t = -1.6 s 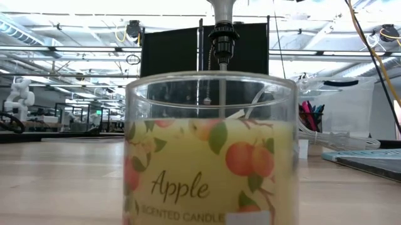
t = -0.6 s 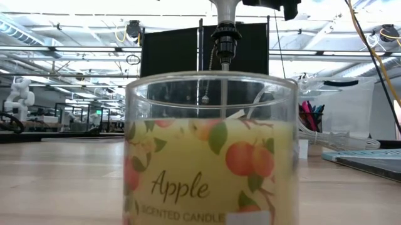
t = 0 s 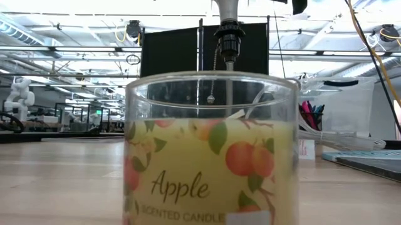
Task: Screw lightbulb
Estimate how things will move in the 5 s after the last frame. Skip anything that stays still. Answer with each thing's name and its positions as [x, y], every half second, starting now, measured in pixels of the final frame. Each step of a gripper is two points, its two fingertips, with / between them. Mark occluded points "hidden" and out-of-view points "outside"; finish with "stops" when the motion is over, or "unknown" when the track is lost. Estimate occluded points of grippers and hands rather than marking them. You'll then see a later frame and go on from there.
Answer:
robot's left gripper: outside outside outside outside outside [176, 24]/[176, 24] [203, 42]/[204, 40] [207, 60]/[212, 52] [206, 61]/[211, 52] [206, 59]/[212, 50] [208, 62]/[215, 52]
robot's right gripper: outside outside outside outside outside [287, 1]/[287, 1] outside/[267, 4] [244, 11]/[246, 26] [222, 14]/[227, 29] [214, 8]/[217, 21] [213, 11]/[215, 21]

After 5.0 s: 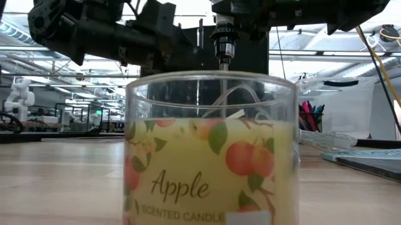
white light bulb: [225, 5] [225, 5] [225, 5] [227, 4] [233, 2] [231, 3] [222, 5] [217, 7] [213, 8] [211, 9] [210, 9]
lamp with black socket and pull chain: [224, 91] [224, 91] [224, 91] [227, 91] [232, 90] [230, 90] [222, 93] [219, 94] [216, 95] stops
robot's left gripper: [208, 62]/[215, 52] [234, 79]/[245, 73] [238, 86]/[240, 85] [240, 86]/[242, 86] [248, 90]/[249, 89] [247, 91]/[248, 91] [231, 94]/[233, 93] [226, 96]/[228, 95] [223, 96]/[225, 95] stops
robot's right gripper: [213, 11]/[215, 21] [213, 11]/[215, 20] [213, 11]/[215, 20] [214, 10]/[215, 19] [225, 4]/[223, 14] outside/[233, 11] [249, 7]/[247, 18] [234, 22]/[239, 30] [221, 18]/[230, 28] [212, 17]/[222, 27] [213, 13]/[223, 22]

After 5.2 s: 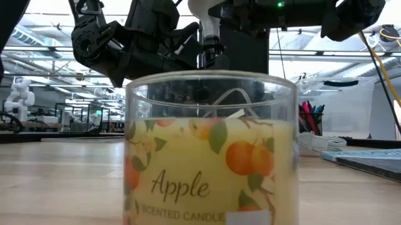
white light bulb: [209, 9] [214, 8] [219, 6] [224, 5] [225, 5] [217, 7] [215, 7] [216, 7] [224, 5] [234, 2] [236, 2]
lamp with black socket and pull chain: [215, 96] [219, 94] [223, 93] [226, 92] [226, 92] [224, 93] [224, 93] [224, 93] [228, 92] [234, 88] [234, 88]
robot's left gripper: [224, 98]/[226, 98] [229, 100]/[231, 99] [236, 100]/[238, 99] [241, 102]/[242, 101] [239, 104]/[240, 103] [233, 103]/[235, 102] [232, 103]/[234, 102] [233, 103]/[235, 103] [239, 106]/[240, 106] [246, 104]/[247, 103] [246, 103]/[247, 103]
robot's right gripper: [210, 13]/[220, 22] [205, 15]/[212, 22] [218, 14]/[221, 20] [224, 12]/[224, 19] [243, 0]/[240, 13] [228, 23]/[230, 33] [213, 15]/[219, 25] [211, 13]/[214, 23] [215, 3]/[211, 15] outside outside

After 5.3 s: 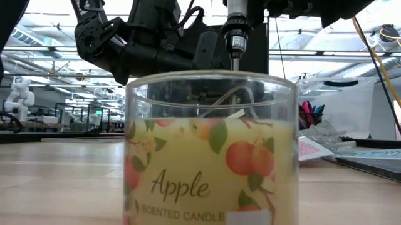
white light bulb: [238, 2] [237, 4] [235, 4] [232, 5] [229, 5] [226, 6] [222, 8] [219, 9] [215, 10] stops
lamp with black socket and pull chain: [234, 88] [229, 89] [229, 89] [228, 90] [228, 91] [227, 92] [225, 93] [223, 94] stops
robot's left gripper: [244, 104]/[245, 104] [238, 105]/[239, 105] [237, 106]/[239, 105] [237, 107]/[238, 106] [237, 106]/[238, 105] [236, 106]/[238, 105] [229, 106]/[231, 106] [222, 106]/[224, 106] [222, 107]/[224, 107] [223, 109]/[225, 109] [226, 112]/[227, 112]
robot's right gripper: outside outside/[223, 2] outside/[221, 2] outside/[224, 12] [236, 12]/[230, 31] [250, 37]/[255, 52] [234, 15]/[243, 35] [216, 23]/[230, 38] [208, 23]/[220, 33] [210, 27]/[217, 32] [212, 27]/[218, 31]

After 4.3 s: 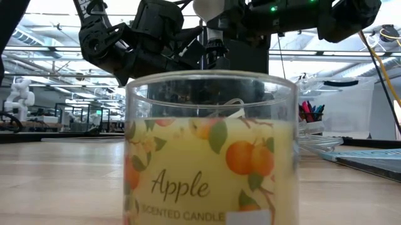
white light bulb: [213, 11] [214, 10] [215, 8] [218, 7] [223, 5] [229, 4] [229, 5] [225, 6] [221, 8] stops
lamp with black socket and pull chain: [219, 96] [221, 96] [222, 95] [225, 94] [229, 91] [231, 91] [231, 91] [228, 92] [224, 94] stops
robot's left gripper: [222, 108]/[224, 108] [225, 110]/[227, 110] [231, 109]/[232, 108] [238, 107]/[239, 107] [244, 103]/[245, 102] [244, 103]/[244, 103] [241, 104]/[242, 103] [236, 105]/[238, 105] [231, 105]/[232, 105] stops
robot's right gripper: [210, 26]/[217, 32] [209, 28]/[216, 33] [213, 24]/[218, 28] [220, 21]/[220, 26] [228, 17]/[223, 22] [241, 1]/[231, 13] [249, 19]/[244, 31] [257, 17]/[256, 32] [228, 20]/[235, 34] [210, 14]/[221, 26] [210, 15]/[219, 25]

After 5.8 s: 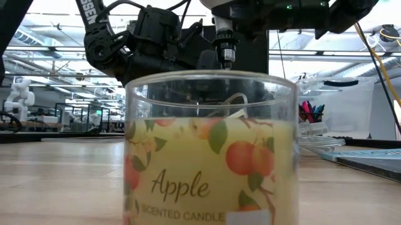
white light bulb: [221, 6] [226, 4] [234, 4] [241, 3] [234, 4] [227, 6] [221, 10] [216, 13] [216, 13] [214, 13] [219, 12]
lamp with black socket and pull chain: [228, 93] [231, 91] [231, 91] [232, 89] [231, 90] [229, 93] [224, 95] stops
robot's left gripper: [240, 107]/[241, 106] [243, 106]/[243, 105] [243, 106]/[243, 105] [243, 105]/[243, 104] [243, 105]/[243, 104] [239, 106]/[240, 106] [226, 107]/[228, 106] [224, 107]/[226, 106] [224, 107]/[226, 107] [226, 110]/[227, 110] [231, 110]/[233, 110]
robot's right gripper: [212, 13]/[213, 21] [217, 8]/[213, 16] outside/[223, 8] outside/[233, 4] outside/[241, 0] outside/[257, 7] [226, 23]/[236, 35] [216, 23]/[229, 37] [209, 16]/[220, 29] [209, 21]/[215, 29] [209, 26]/[212, 32]

